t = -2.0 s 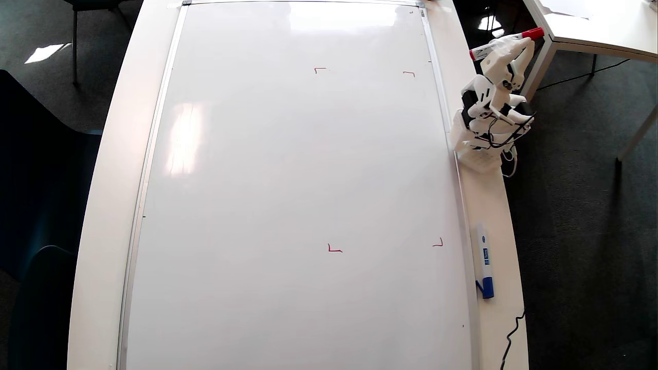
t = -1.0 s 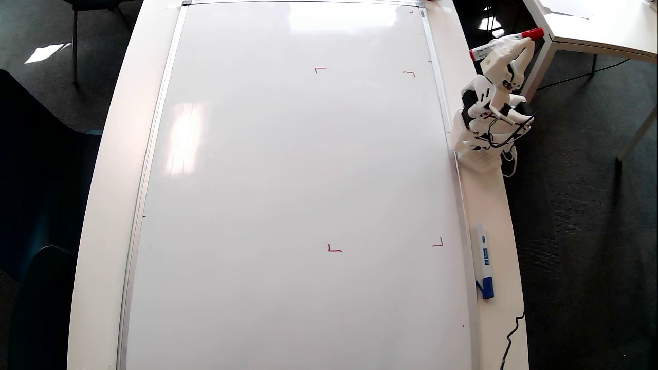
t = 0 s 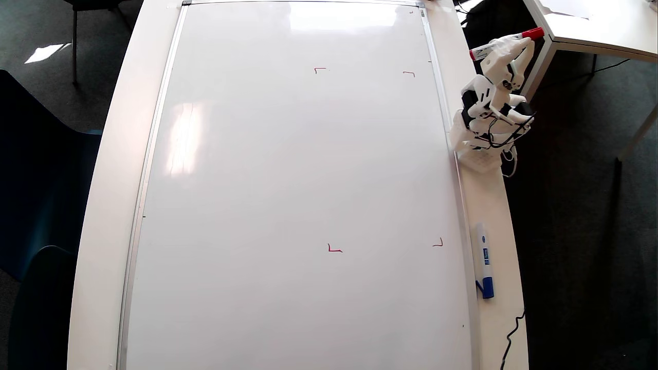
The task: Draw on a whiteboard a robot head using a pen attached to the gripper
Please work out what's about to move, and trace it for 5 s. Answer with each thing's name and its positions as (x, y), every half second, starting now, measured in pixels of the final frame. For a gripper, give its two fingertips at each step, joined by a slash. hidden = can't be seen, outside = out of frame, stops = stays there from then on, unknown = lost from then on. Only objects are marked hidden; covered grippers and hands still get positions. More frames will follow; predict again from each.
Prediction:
red and white marker: (505, 44) (505, 44) (505, 44) (505, 44) (505, 44) (506, 43) (499, 43) (464, 45) (430, 48) (399, 59) (385, 103)
gripper: (533, 39)/(533, 39) (533, 39)/(533, 39) (533, 39)/(533, 39) (533, 39)/(533, 39) (533, 39)/(533, 39) (533, 39)/(533, 39) (538, 30)/(538, 30) outside (396, 11)/(396, 11) (384, 106)/(384, 106) (381, 139)/(381, 139)

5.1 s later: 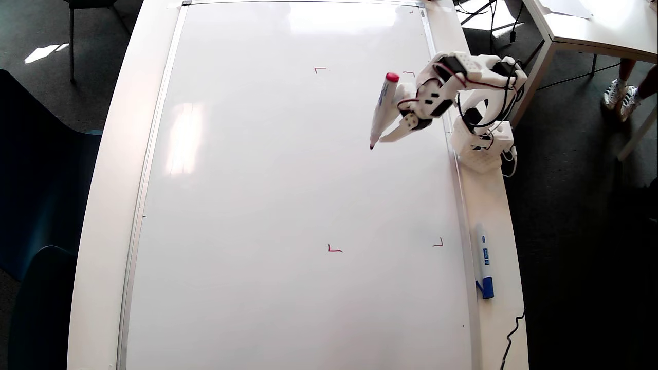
red and white marker: (383, 109) (364, 139) (366, 154) (360, 165) (353, 172) (353, 173) (365, 172) (389, 170) (409, 165) (413, 154) (412, 140)
gripper: (379, 143)/(379, 143) (360, 180)/(360, 180) (370, 190)/(370, 190) (357, 204)/(357, 204) (351, 210)/(351, 210) (351, 211)/(351, 210) (372, 207)/(372, 207) (394, 200)/(394, 200) (416, 190)/(416, 190) (423, 174)/(423, 174) (418, 162)/(418, 162)

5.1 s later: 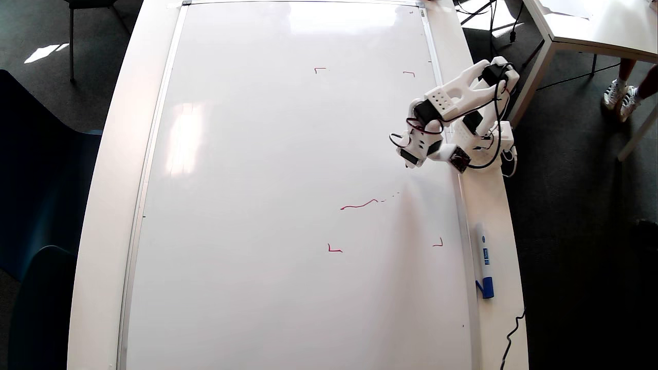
red and white marker: (411, 137) (412, 150) (411, 153) (407, 125) (404, 98) (403, 87) (380, 85) (345, 82) (338, 101) (345, 145) (349, 157)
gripper: (416, 167)/(416, 167) (418, 187)/(418, 187) (417, 182)/(417, 182) (410, 157)/(409, 156) (409, 131)/(409, 131) (405, 119)/(405, 119) (377, 115)/(377, 115) (345, 114)/(345, 114) (340, 132)/(340, 132) (348, 176)/(348, 176) (352, 204)/(352, 204)

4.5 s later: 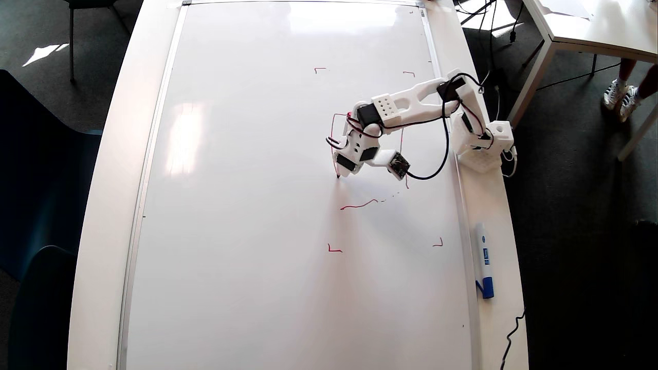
red and white marker: (345, 145) (349, 157) (352, 169) (354, 162) (355, 163) (352, 156) (355, 150) (361, 153) (366, 159) (360, 162) (358, 153)
gripper: (348, 176)/(348, 176) (352, 204)/(352, 204) (356, 201)/(356, 201) (364, 191)/(364, 191) (362, 195)/(362, 195) (359, 190)/(359, 190) (363, 179)/(363, 179) (375, 179)/(375, 179) (376, 189)/(376, 189) (370, 192)/(370, 192) (365, 193)/(365, 193)

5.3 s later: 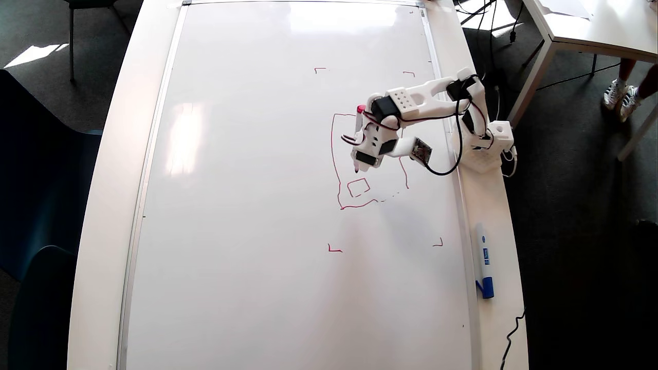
red and white marker: (359, 138) (353, 121) (350, 115) (349, 115) (349, 116) (349, 103) (357, 102) (360, 109) (359, 115) (357, 119) (353, 118)
gripper: (366, 172)/(366, 172) (361, 143)/(361, 143) (359, 145)/(359, 145) (354, 146)/(354, 146) (354, 145)/(354, 145) (353, 134)/(353, 134) (364, 133)/(364, 133) (370, 137)/(370, 137) (371, 146)/(371, 146) (366, 148)/(366, 148) (361, 148)/(361, 148)

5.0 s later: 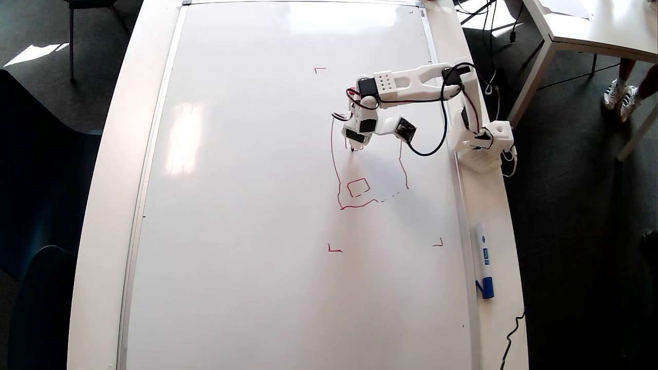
red and white marker: (353, 118) (351, 115) (345, 116) (358, 123) (370, 130) (373, 134) (372, 138) (369, 137) (371, 134) (375, 131) (378, 127)
gripper: (361, 148)/(361, 148) (359, 145)/(359, 145) (350, 146)/(350, 146) (360, 145)/(360, 145) (383, 159)/(382, 159) (384, 163)/(384, 163) (382, 167)/(382, 167) (379, 168)/(379, 168) (373, 159)/(373, 159) (379, 157)/(379, 157) (390, 156)/(390, 156)

